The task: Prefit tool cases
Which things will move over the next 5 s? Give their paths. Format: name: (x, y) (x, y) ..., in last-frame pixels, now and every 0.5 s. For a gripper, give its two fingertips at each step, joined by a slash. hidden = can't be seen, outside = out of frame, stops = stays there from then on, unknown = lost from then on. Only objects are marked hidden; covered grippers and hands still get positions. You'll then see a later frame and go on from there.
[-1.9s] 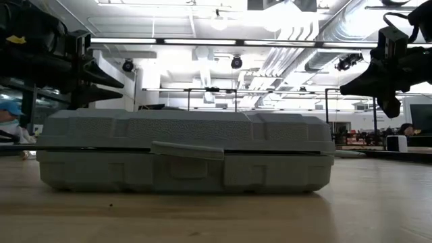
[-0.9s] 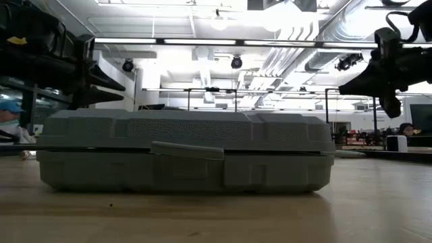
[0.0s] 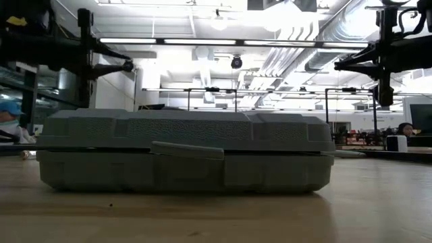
robot's left gripper: (131, 68)/(131, 61) (133, 60)/(133, 58) (128, 74)/(129, 72) (102, 102)/(102, 102) (75, 129)/(75, 129) (40, 149)/(40, 149) (43, 153)/(43, 153) (54, 144)/(54, 144) (84, 132)/(84, 132) (128, 117)/(128, 117) (151, 101)/(151, 101)
robot's right gripper: (335, 68)/(335, 68) (335, 69)/(335, 69) (335, 69)/(335, 69) (336, 77)/(336, 77) (341, 94)/(341, 94) (341, 94)/(341, 94) (341, 93)/(341, 93) (341, 93)/(341, 93) (341, 98)/(341, 98) stops

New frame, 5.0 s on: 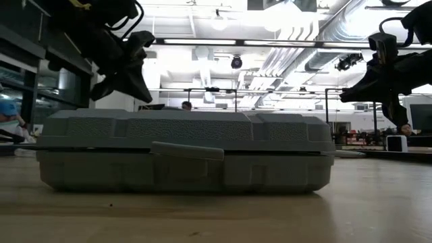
robot's left gripper: (151, 101)/(151, 101) (152, 100)/(152, 100) (156, 96)/(157, 96) (160, 92)/(160, 92) (160, 92)/(160, 92) (139, 106)/(139, 106) (70, 134)/(70, 134) (60, 134)/(60, 134) (40, 147)/(40, 147) (45, 145)/(45, 145) (46, 150)/(46, 150)

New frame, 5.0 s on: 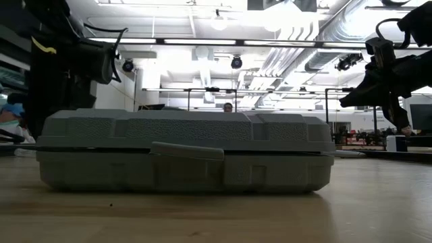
small white tube with shiny end: (28, 153) (28, 153) (23, 153) (14, 154) (7, 155) (3, 155) stops
robot's left gripper: (46, 150)/(46, 150) (44, 153)/(44, 153) (41, 153)/(41, 153) (31, 156)/(31, 156) (18, 156)/(18, 156) (19, 145)/(19, 145) (19, 145)/(19, 145) (20, 143)/(20, 143) (11, 143)/(11, 143) (6, 143)/(6, 143) (7, 144)/(7, 144)

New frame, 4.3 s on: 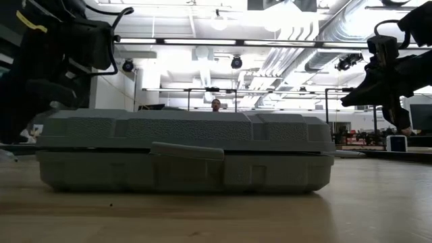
robot's left gripper: (6, 143)/(6, 143) (6, 143)/(6, 143) (10, 145)/(10, 145) (26, 147)/(26, 147) (39, 147)/(39, 147) (65, 146)/(65, 146) (76, 144)/(76, 144) (22, 132)/(22, 132) (72, 146)/(72, 146) (27, 148)/(27, 148) (12, 146)/(12, 146)

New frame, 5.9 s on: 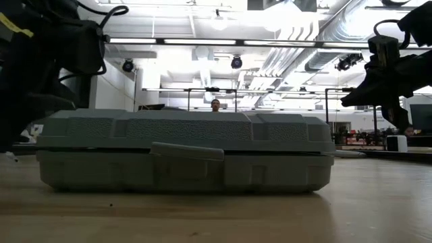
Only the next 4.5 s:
robot's left gripper: (2, 152)/(2, 152) (8, 158)/(8, 158) outside outside outside (81, 145)/(81, 145) (97, 129)/(97, 129) (72, 112)/(72, 112) (39, 131)/(39, 131) outside
robot's right gripper: (343, 105)/(343, 105) (343, 105)/(343, 105) (343, 105)/(343, 105) (343, 105)/(343, 105) (343, 105)/(343, 105) (345, 104)/(345, 104) (369, 118)/(369, 118) (363, 92)/(363, 92) (354, 130)/(354, 130) (352, 162)/(352, 162)

